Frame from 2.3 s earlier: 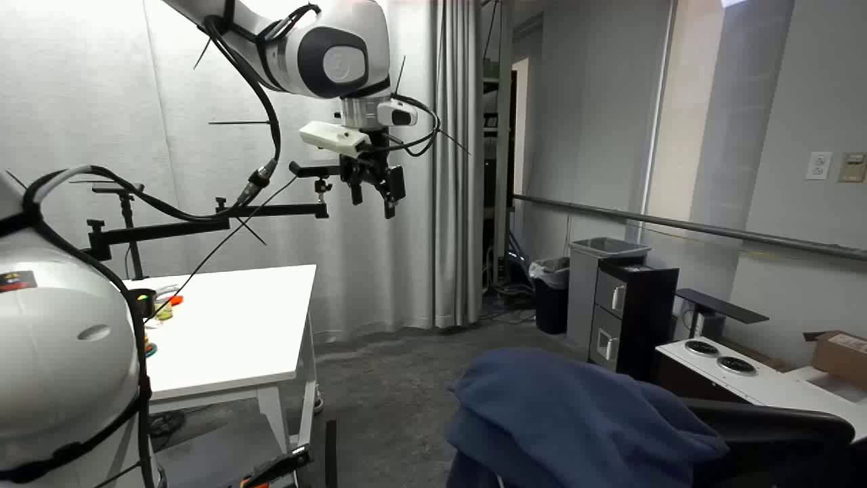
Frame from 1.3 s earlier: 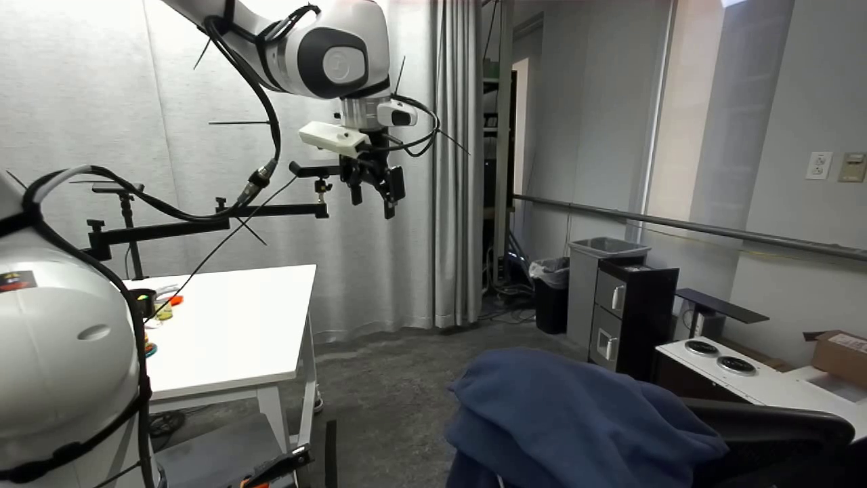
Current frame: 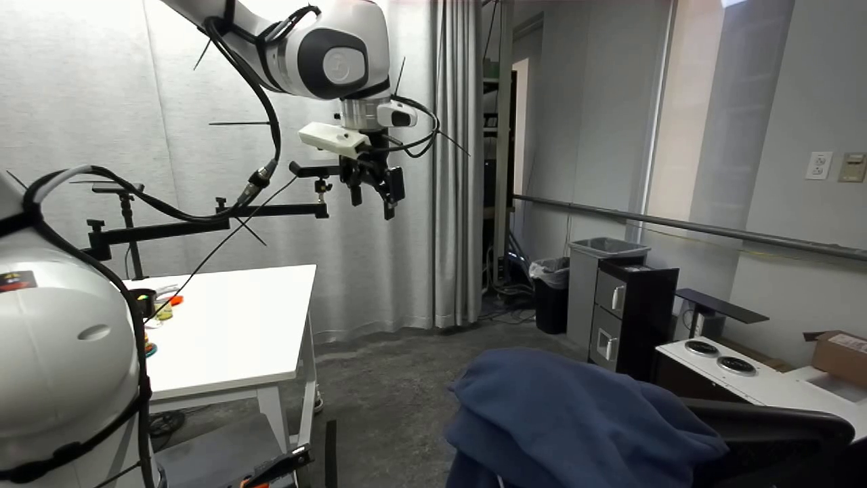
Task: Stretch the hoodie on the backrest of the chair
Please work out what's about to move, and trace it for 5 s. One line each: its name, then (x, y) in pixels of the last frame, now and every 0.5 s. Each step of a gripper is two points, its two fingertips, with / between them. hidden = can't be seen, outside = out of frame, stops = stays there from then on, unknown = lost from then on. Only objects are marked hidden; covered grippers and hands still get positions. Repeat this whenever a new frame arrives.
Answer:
gripper: (389, 217)/(359, 205) (394, 221)/(364, 210) (418, 225)/(388, 218) (447, 225)/(421, 223) (468, 238)/(450, 232) (483, 257)/(473, 249) (504, 287)/(498, 277) (514, 321)/(508, 309) (520, 331)/(511, 318) (538, 341)/(527, 328) (541, 342)/(530, 329)

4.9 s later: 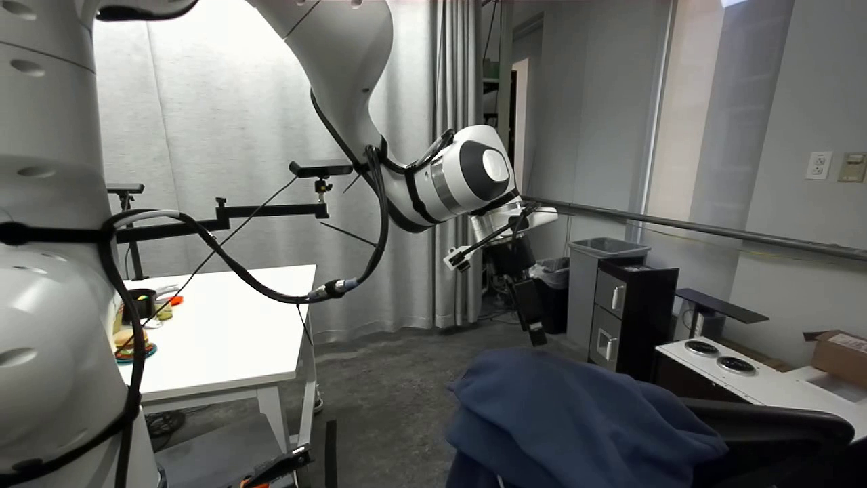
navy blue hoodie: (566, 427) (566, 427) (566, 427) (566, 427) (566, 428) (565, 430) (564, 428) (553, 411) (556, 410) (560, 409) (564, 404)
gripper: (541, 343)/(530, 330) (542, 342)/(531, 329) (544, 341)/(533, 329) (550, 358)/(539, 344) (560, 389)/(550, 372) (557, 391)/(554, 384) (550, 380)/(550, 379) (536, 331)/(536, 331) (568, 332)/(566, 333) (596, 337)/(595, 338) (596, 314)/(594, 315)

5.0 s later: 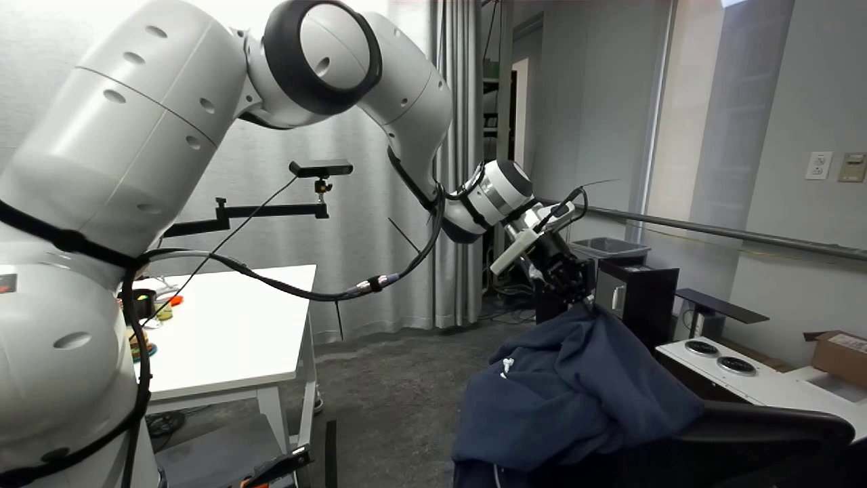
navy blue hoodie: (564, 404) (562, 405) (557, 397) (544, 395) (544, 399) (545, 404) stops
gripper: (596, 314)/(594, 315) (615, 308)/(613, 309) (604, 292)/(603, 293) (586, 286)/(584, 287) (592, 305)/(591, 306) (598, 315)/(586, 322) (622, 319)/(590, 337) (607, 316)/(574, 334) (587, 289)/(558, 307) (582, 271)/(558, 289) (572, 264)/(555, 283)

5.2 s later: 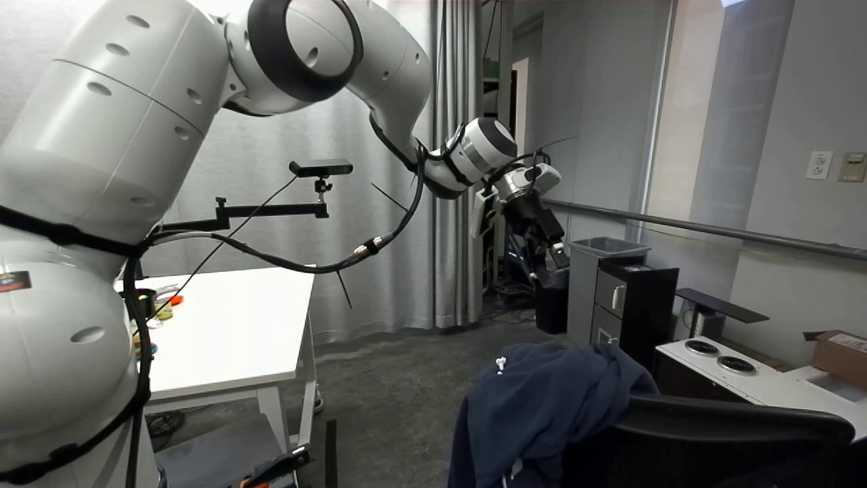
gripper: (565, 266)/(551, 285) (549, 310)/(537, 326) (529, 351)/(515, 362) (535, 340)/(520, 351) (563, 348)/(541, 360) (566, 356)/(540, 367) (562, 360)/(534, 371) (563, 355)/(532, 366) (579, 366)/(545, 377) (584, 377)/(553, 385) (576, 387)/(566, 390)

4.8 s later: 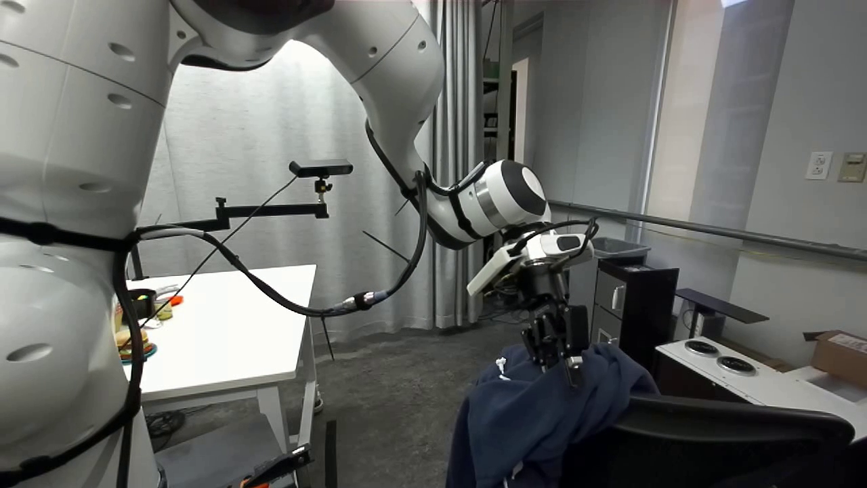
gripper: (580, 385)/(561, 389) (573, 388)/(571, 388) (592, 383)/(590, 383) (611, 380)/(609, 381) (626, 372)/(624, 373) (636, 365)/(633, 366) (638, 365)/(636, 366) (635, 371)/(632, 372) (629, 376)/(627, 377) stops

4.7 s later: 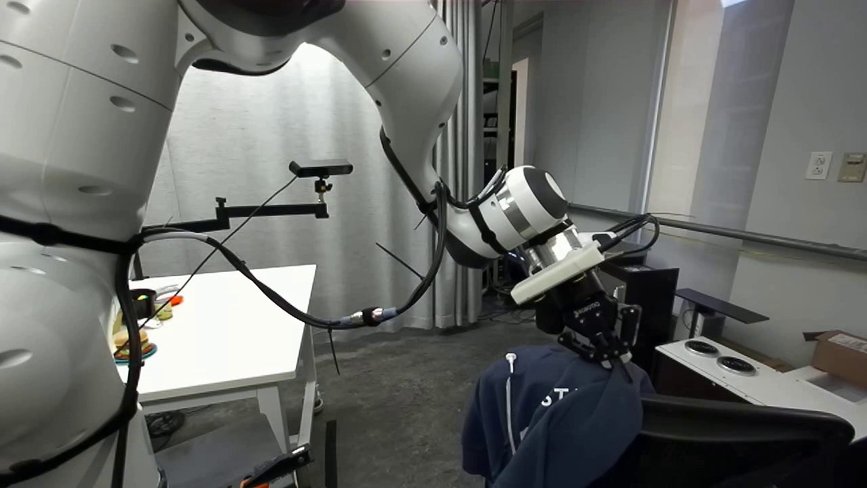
gripper: (631, 379)/(629, 379) (634, 379)/(632, 380) (638, 377)/(635, 378) (643, 374)/(641, 375) (656, 360)/(653, 362) (654, 354)/(652, 356) (653, 361)/(651, 362) (647, 369)/(645, 370) (635, 386)/(633, 387) (648, 369)/(645, 371) (661, 351)/(659, 353)

